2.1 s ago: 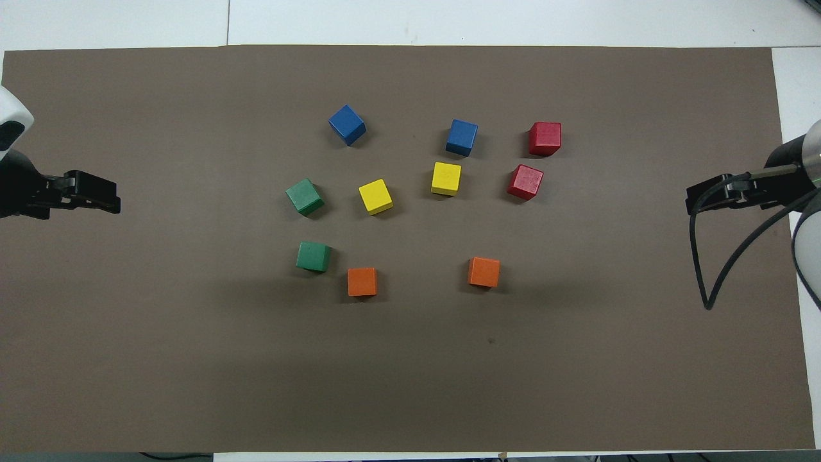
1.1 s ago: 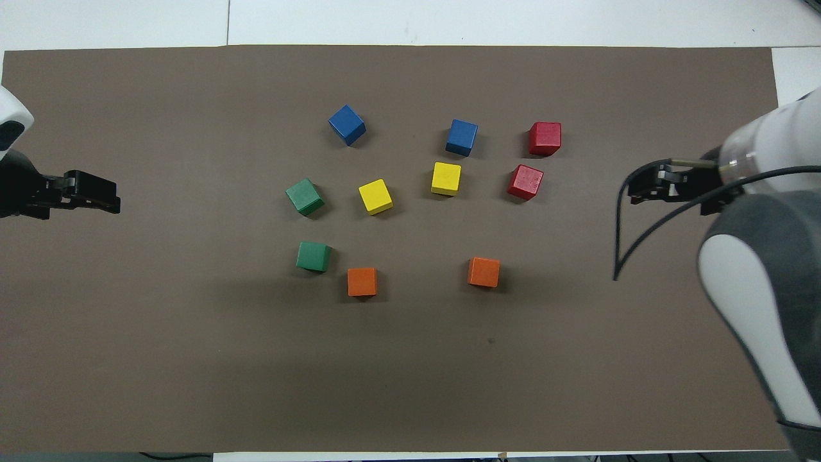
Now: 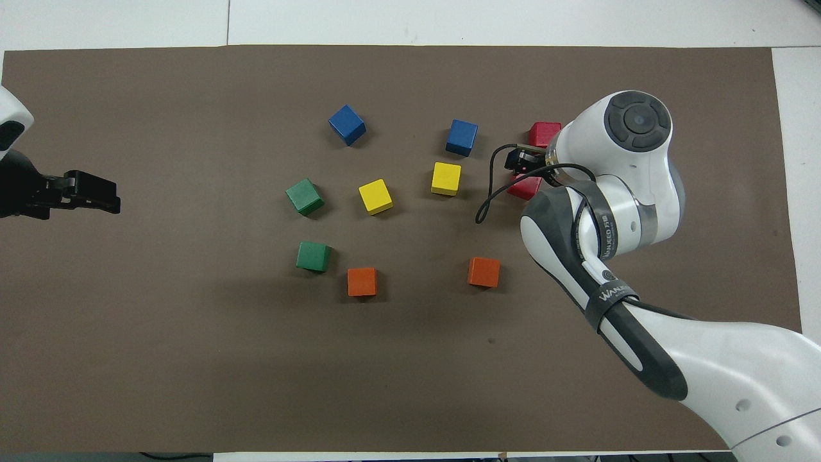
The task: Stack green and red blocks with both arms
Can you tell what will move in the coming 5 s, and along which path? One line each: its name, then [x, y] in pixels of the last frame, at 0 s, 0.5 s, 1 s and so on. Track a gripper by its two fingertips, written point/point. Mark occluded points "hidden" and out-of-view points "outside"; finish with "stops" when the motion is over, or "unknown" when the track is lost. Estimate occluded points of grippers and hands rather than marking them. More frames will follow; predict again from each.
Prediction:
red block: [525, 182] [525, 182] [526, 182] [556, 184] [668, 196] [669, 204] [659, 203] [659, 203] hidden [659, 203] [659, 203]
green block: [304, 196] [304, 196] [304, 196] [304, 196] [304, 196] [304, 197] [292, 198] [233, 197] [131, 204] [148, 203] [151, 203]
robot's left gripper: [112, 205]/[45, 211] [112, 205]/[45, 211] [114, 204]/[46, 210] [191, 183]/[133, 206] [295, 170]/[253, 195] [318, 169]/[280, 192] [318, 182]/[294, 200] [229, 181]/[203, 193] [151, 196]/[123, 198] [166, 196]/[140, 196] [169, 196]/[143, 196]
robot's right gripper: [564, 184]/[519, 170] [551, 180]/[508, 167] [537, 179]/[513, 172] [563, 174]/[537, 170] [689, 186]/[660, 188] [679, 194]/[653, 196] [670, 193]/[642, 195] [686, 165]/[638, 170] [605, 146]/[555, 145] [574, 133]/[529, 131] [565, 133]/[522, 131]

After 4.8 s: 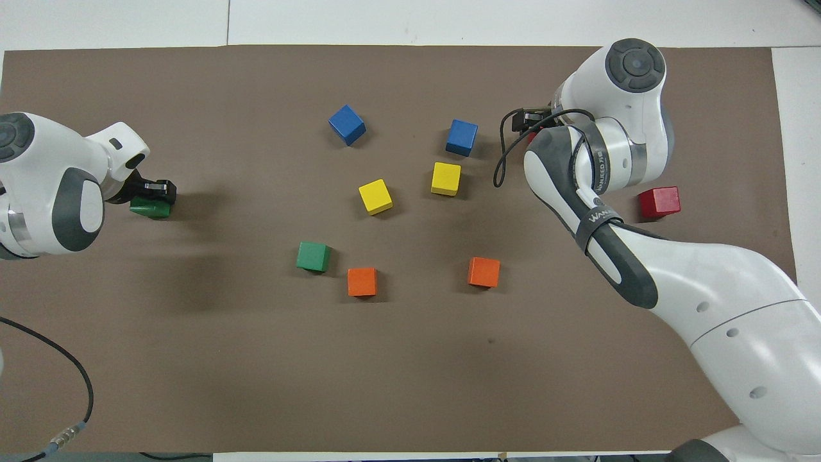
red block: [545, 139] hidden hidden [657, 173] [672, 196] stops
green block: [312, 257] [312, 257] [312, 257] [312, 257] [312, 257] [312, 257] [312, 257] [297, 253] [239, 239] [186, 225] [143, 209]
robot's left gripper: [169, 196]/[143, 196] [175, 197]/[135, 197] [206, 176]/[160, 192] [307, 196]/[262, 214] [321, 222]/[275, 231] [326, 238]/[281, 244] [328, 245]/[282, 250] [328, 251]/[290, 256] [304, 238]/[277, 246] [175, 225]/[146, 229] [142, 209]/[113, 210]
robot's right gripper: [568, 131]/[524, 129] [556, 137]/[526, 136] [560, 140]/[535, 139] [668, 171]/[640, 173] [673, 194]/[646, 197] [680, 193]/[653, 196] [686, 194]/[659, 197] [687, 193]/[658, 196] [701, 189]/[653, 194] [750, 169]/[693, 177] [787, 209]/[719, 217]

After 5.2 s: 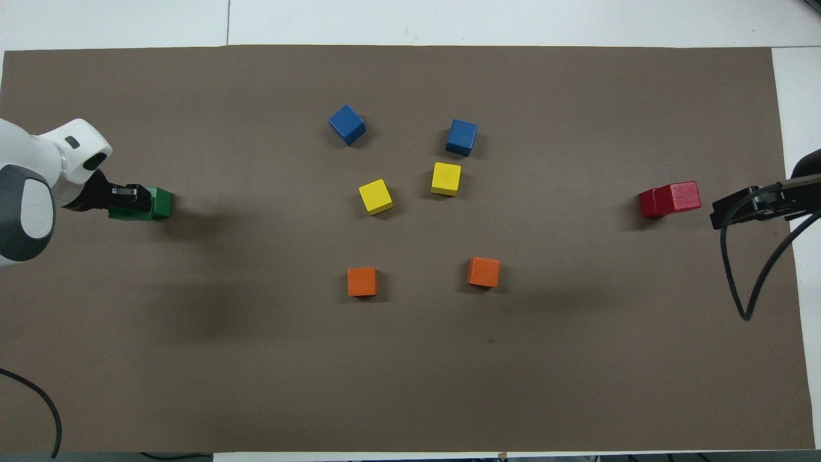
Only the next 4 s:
robot's left gripper: [145, 204]/[117, 205] [146, 197]/[118, 197] [148, 196]/[120, 195] [162, 195]/[116, 194] [136, 196]/[84, 197] [101, 218]/[39, 224] [94, 239]/[30, 246] [99, 230]/[36, 237] [112, 228]/[48, 233]

